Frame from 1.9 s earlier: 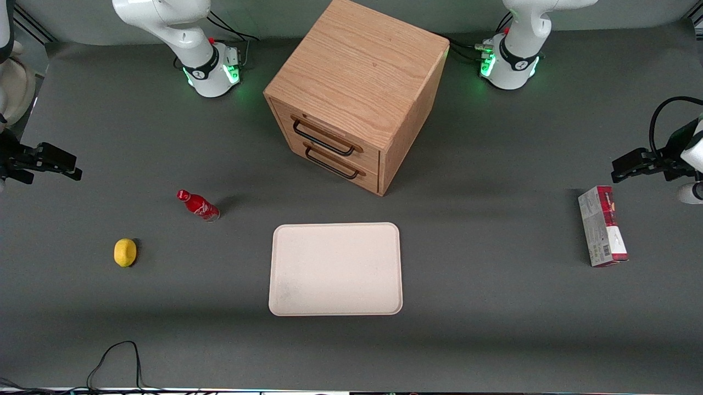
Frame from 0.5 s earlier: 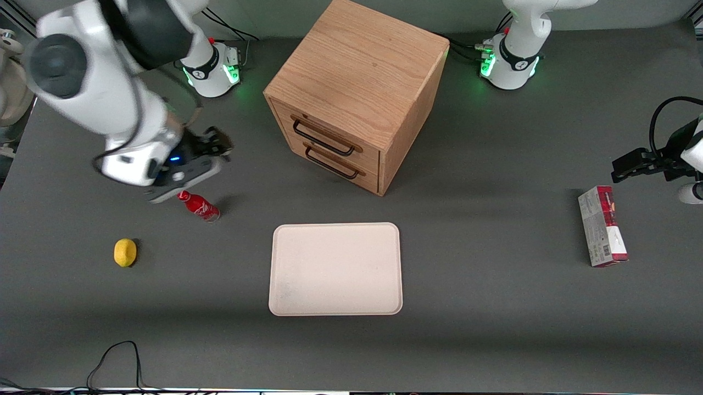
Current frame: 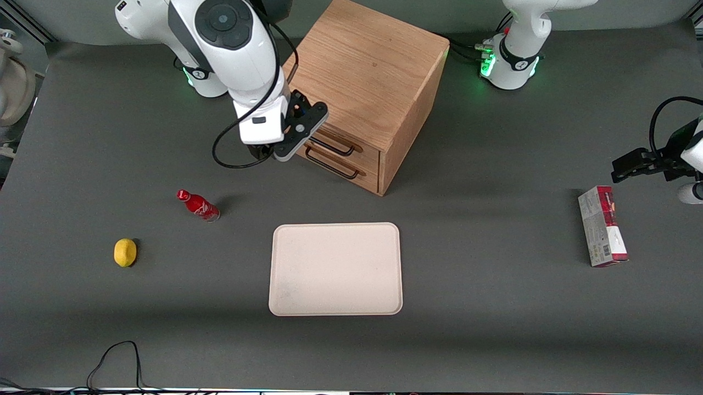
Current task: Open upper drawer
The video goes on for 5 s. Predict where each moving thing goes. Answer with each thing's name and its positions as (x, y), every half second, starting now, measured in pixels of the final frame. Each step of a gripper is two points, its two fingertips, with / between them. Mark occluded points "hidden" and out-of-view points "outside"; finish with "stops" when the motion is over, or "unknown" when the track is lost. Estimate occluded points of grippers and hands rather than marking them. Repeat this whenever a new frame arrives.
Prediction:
gripper: (274, 155)/(301, 126) (285, 152)/(306, 118) (296, 164)/(315, 133) (307, 169)/(325, 139) (307, 171)/(324, 141) (305, 180)/(322, 152) (305, 180)/(323, 151) (300, 172)/(318, 141) (302, 169)/(320, 139) (295, 175)/(313, 144) (303, 171)/(319, 141)

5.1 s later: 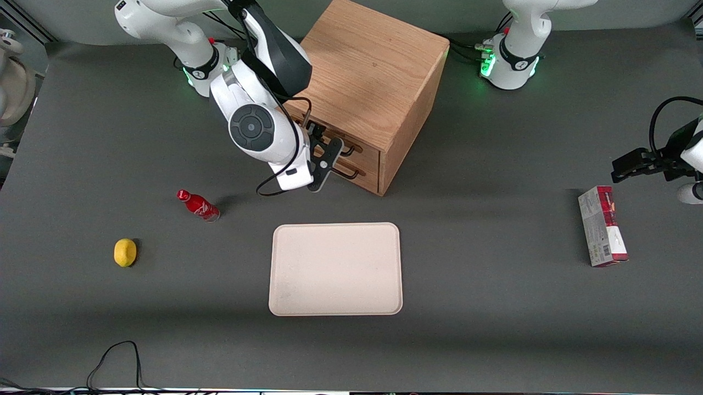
wooden upper drawer with black handle: (345, 100) (345, 100) (343, 102) (340, 109) (330, 125) (325, 133) (315, 150) (306, 166) (302, 174) stops
gripper: (303, 171)/(320, 141) (304, 172)/(320, 141) (304, 175)/(320, 146) (300, 184)/(317, 155) (285, 200)/(304, 171) (281, 211)/(300, 182) (265, 233)/(285, 203) (249, 251)/(270, 221) (246, 258)/(267, 228) (240, 262)/(263, 231) (193, 251)/(221, 217)

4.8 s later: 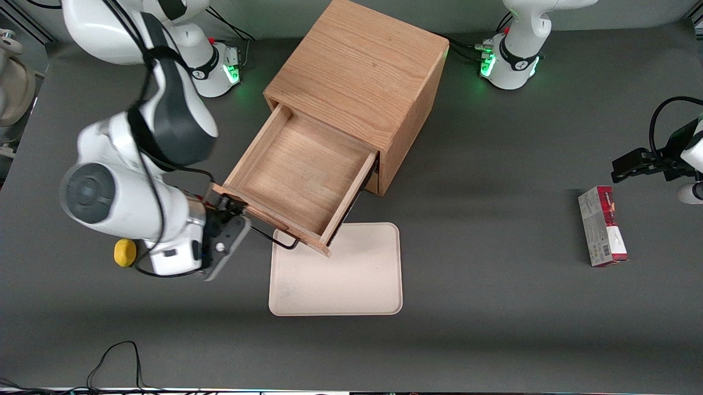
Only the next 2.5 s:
gripper: (222, 253)/(246, 220) (140, 237)/(177, 206) (68, 201)/(110, 188) (43, 177)/(86, 173) stops

